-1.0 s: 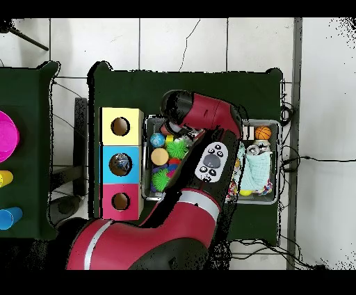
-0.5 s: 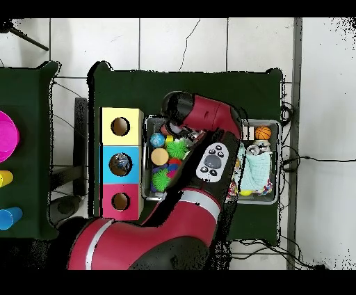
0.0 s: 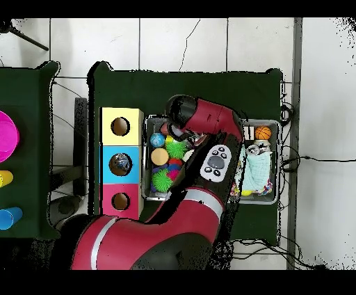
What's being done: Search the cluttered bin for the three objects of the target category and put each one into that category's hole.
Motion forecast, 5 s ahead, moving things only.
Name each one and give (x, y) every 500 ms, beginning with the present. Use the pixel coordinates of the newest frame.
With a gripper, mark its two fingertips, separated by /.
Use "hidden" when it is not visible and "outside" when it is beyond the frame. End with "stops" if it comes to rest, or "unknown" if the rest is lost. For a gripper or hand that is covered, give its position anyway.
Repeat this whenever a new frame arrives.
crushed silver can: (193, 139) (194, 139) (196, 140) (195, 139) (194, 138) (193, 135) (192, 134) (189, 126) hidden (131, 152) (131, 152)
gripper: (192, 132)/(199, 139) (194, 133)/(200, 140) (191, 137)/(198, 144) (183, 137)/(190, 145) (190, 138)/(193, 141) (202, 129)/(202, 129) (202, 126)/(202, 126) (199, 119)/(199, 119) (194, 117)/(194, 117) (167, 136)/(167, 136) (140, 163)/(140, 163)

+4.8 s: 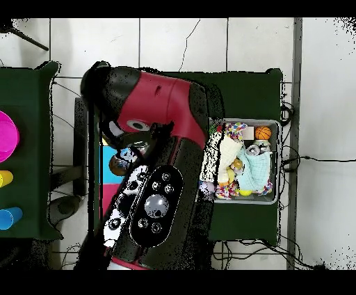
gripper: (147, 157)/(147, 157) (139, 164)/(139, 164) (145, 166)/(145, 166) (144, 167)/(144, 167) (144, 166)/(144, 166) (144, 166)/(144, 166) (138, 163)/(138, 163) (134, 157)/(138, 166) (134, 157)/(138, 166) (134, 154)/(138, 163) (160, 128)/(165, 138)

